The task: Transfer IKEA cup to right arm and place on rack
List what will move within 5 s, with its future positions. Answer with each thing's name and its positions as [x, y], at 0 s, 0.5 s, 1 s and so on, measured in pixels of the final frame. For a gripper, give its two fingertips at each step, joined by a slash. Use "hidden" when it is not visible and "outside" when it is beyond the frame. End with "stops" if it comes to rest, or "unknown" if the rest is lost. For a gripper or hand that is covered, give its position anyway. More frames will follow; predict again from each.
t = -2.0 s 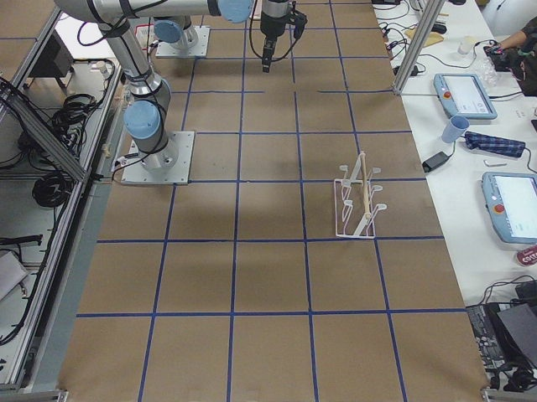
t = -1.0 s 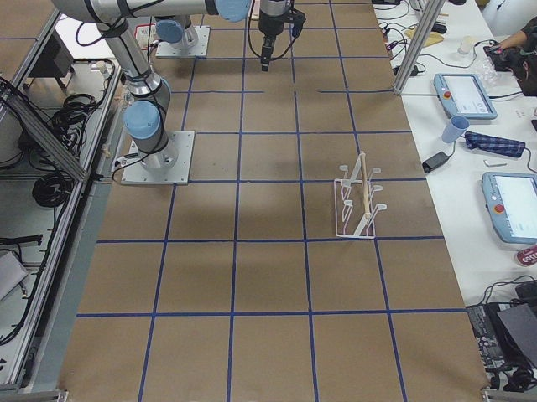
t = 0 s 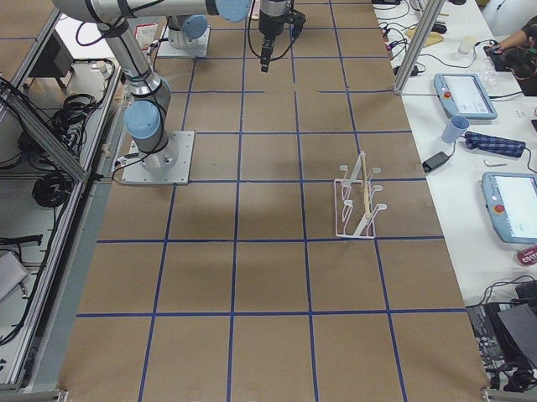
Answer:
robot's right gripper: [269, 55]/[264, 71] [270, 54]/[265, 70] [273, 45]/[268, 64] [283, 27]/[277, 50] [297, 4]/[288, 30] outside/[291, 18] outside/[291, 8] stops

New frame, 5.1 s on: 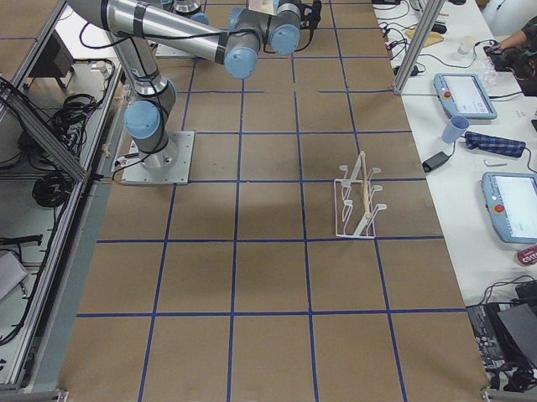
robot's right gripper: outside/[291, 4] outside/[291, 4] outside/[290, 4] outside/[288, 5] outside/[286, 3] outside outside outside outside stops

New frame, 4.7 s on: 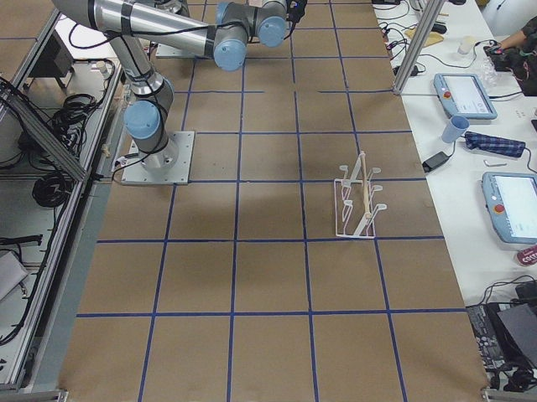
white IKEA cup: hidden hidden hidden hidden hidden [289, 67] [307, 100] [324, 133] [333, 145] [341, 156] [343, 163]
robot's right gripper: outside outside outside outside/[290, 0] [298, 16]/[291, 36] [292, 56]/[289, 73] [302, 88]/[307, 101] [326, 121]/[332, 134] [340, 139]/[348, 153] [345, 146]/[353, 160] [345, 151]/[353, 164]

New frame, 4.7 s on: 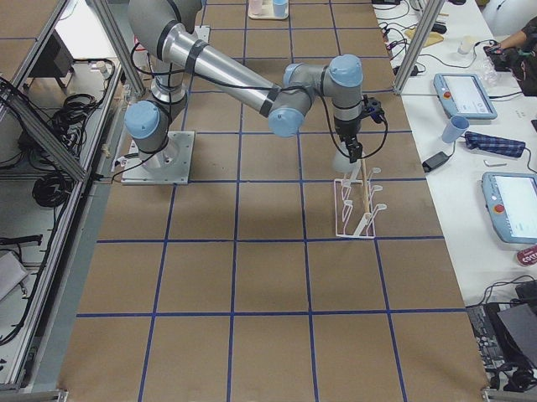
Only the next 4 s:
white IKEA cup: [344, 160] [343, 165] [341, 170] [340, 173] stops
robot's right gripper: [346, 148]/[353, 162] [345, 153]/[353, 166] [343, 160]/[350, 173] [341, 162]/[351, 180] [340, 161]/[350, 180] [328, 139]/[336, 159] [305, 96]/[308, 116] [284, 63]/[287, 81] [273, 54]/[274, 71]

